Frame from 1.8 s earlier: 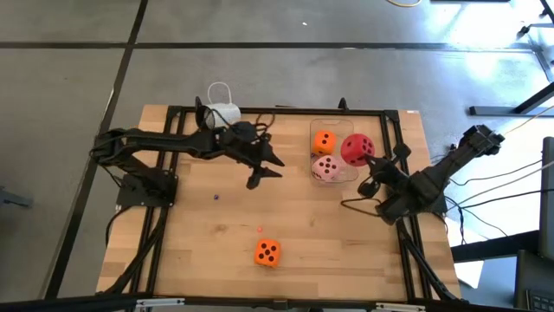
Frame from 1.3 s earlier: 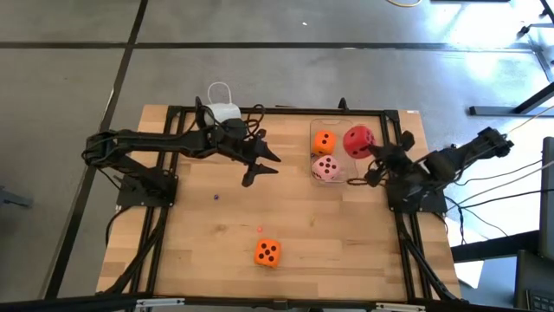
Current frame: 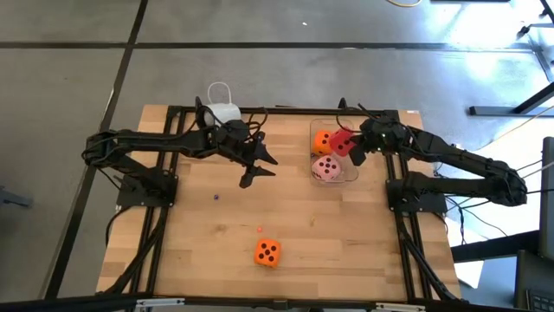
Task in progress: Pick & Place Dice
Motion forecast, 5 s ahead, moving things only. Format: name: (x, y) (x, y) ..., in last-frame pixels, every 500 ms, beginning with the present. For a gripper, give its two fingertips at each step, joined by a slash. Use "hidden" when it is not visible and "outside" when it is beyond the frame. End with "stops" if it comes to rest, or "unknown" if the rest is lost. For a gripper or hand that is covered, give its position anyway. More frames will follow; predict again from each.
robot's left gripper: (277, 164)/(275, 173) (276, 165)/(274, 174) (276, 165)/(274, 174) (276, 165)/(274, 174) (275, 169)/(273, 178) (273, 183)/(271, 192) (270, 198)/(267, 209) (267, 210)/(265, 220) (262, 231)/(260, 241) (261, 235)/(265, 243) (252, 241)/(260, 247)
robot's right gripper: (351, 138)/(351, 138) (350, 142)/(350, 142) (348, 144)/(350, 142) (346, 144)/(350, 141) (340, 142)/(343, 138) (327, 158)/(329, 152) (317, 182)/(318, 175) (313, 221)/(312, 213) (303, 253)/(301, 245) (304, 259)/(304, 251) (295, 268)/(295, 260)

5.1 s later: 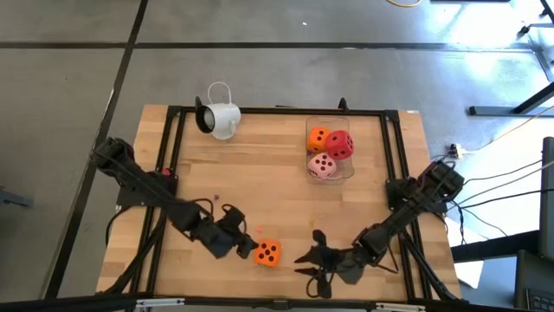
large orange die: (267, 252) (267, 252) (267, 252) (267, 252) (270, 255) (272, 252) (273, 253) (276, 254) (280, 245) (291, 198) (302, 152)
robot's left gripper: (249, 242)/(257, 248) (245, 245)/(254, 251) (247, 246)/(256, 251) (249, 248)/(258, 253) (255, 257)/(264, 262) (259, 250)/(267, 256) (263, 251)/(270, 255) (267, 254)/(269, 256) (270, 251)/(272, 253) (279, 201)/(280, 205) (291, 154)/(292, 158)
robot's right gripper: (295, 270)/(294, 262) (293, 271)/(294, 267) (278, 273)/(278, 273) (280, 268)/(280, 268) (281, 261)/(281, 261) (281, 260)/(281, 260) (280, 260)/(280, 260) (282, 265)/(282, 265) (295, 286)/(295, 284) (309, 265)/(310, 260) (315, 246)/(317, 241)

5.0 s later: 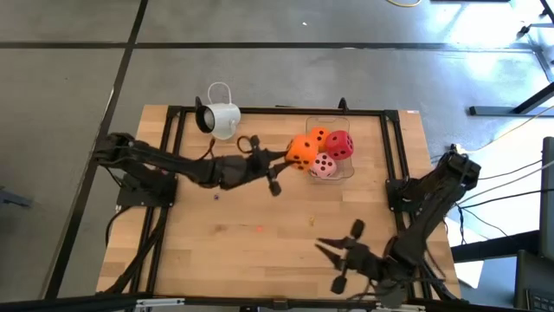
large orange die: (302, 152) (315, 148) (321, 151) (326, 156) (331, 160) (330, 160) (330, 160) (330, 160) (326, 161) stops
robot's left gripper: (291, 154)/(292, 158) (306, 147)/(308, 150) (314, 157)/(315, 161) (315, 158)/(316, 162) (321, 159)/(322, 163) (320, 160)/(321, 165) (319, 158)/(321, 168) (319, 157)/(321, 168) (315, 155)/(318, 167) (297, 160)/(299, 171) (274, 188)/(274, 200)
robot's right gripper: (315, 246)/(317, 241) (331, 236)/(333, 231) (333, 232)/(335, 227) (333, 229)/(335, 224) (331, 230)/(334, 225) (331, 230)/(334, 225) (330, 232)/(333, 227) (329, 234)/(332, 229) (329, 233)/(332, 229) (329, 233)/(332, 229) (319, 242)/(321, 237)

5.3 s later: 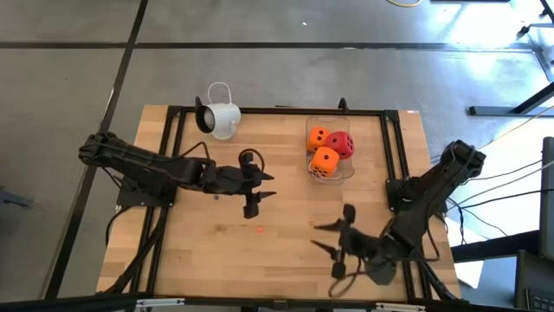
robot's left gripper: (274, 179)/(275, 192) (275, 163)/(277, 175) (264, 143)/(265, 154) (252, 152)/(252, 162) stops
robot's right gripper: (310, 241)/(313, 229) (325, 215)/(331, 200) (315, 211)/(324, 200) (311, 211)/(321, 201) (313, 213)/(322, 203) (311, 220)/(321, 210) (313, 222)/(321, 211) (310, 221)/(318, 211) (305, 225)/(313, 215) stops

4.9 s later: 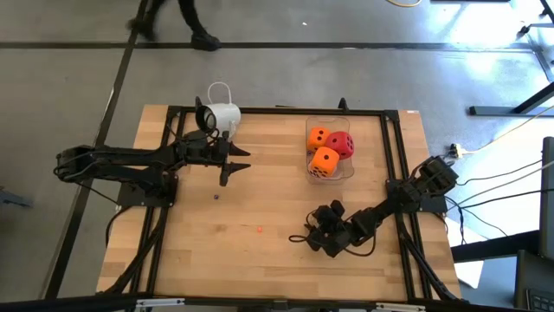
robot's right gripper: (306, 226)/(314, 217) (304, 227)/(312, 217) (307, 227)/(314, 217) (308, 225)/(313, 219) (307, 223)/(309, 222) (306, 225)/(310, 221) (306, 227)/(310, 221) (307, 226)/(308, 225) (302, 216)/(304, 214) (331, 191)/(333, 190) (343, 172)/(345, 171)

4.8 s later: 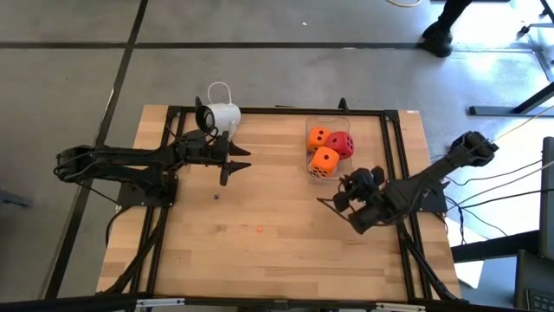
robot's left gripper: (251, 154)/(251, 163) (251, 154)/(251, 164) (251, 155)/(251, 164) (250, 156)/(250, 165) (250, 155)/(251, 164) (252, 174)/(251, 183) (239, 183)/(240, 192) (221, 184)/(223, 193) (219, 188)/(220, 198) (216, 192)/(216, 201) (216, 195)/(216, 205)
robot's right gripper: (341, 179)/(343, 177) (345, 168)/(348, 167) (342, 170)/(347, 168) (339, 173)/(346, 170) (335, 164)/(341, 161) (334, 182)/(339, 177) (326, 197)/(331, 191) (323, 203)/(327, 197) stops

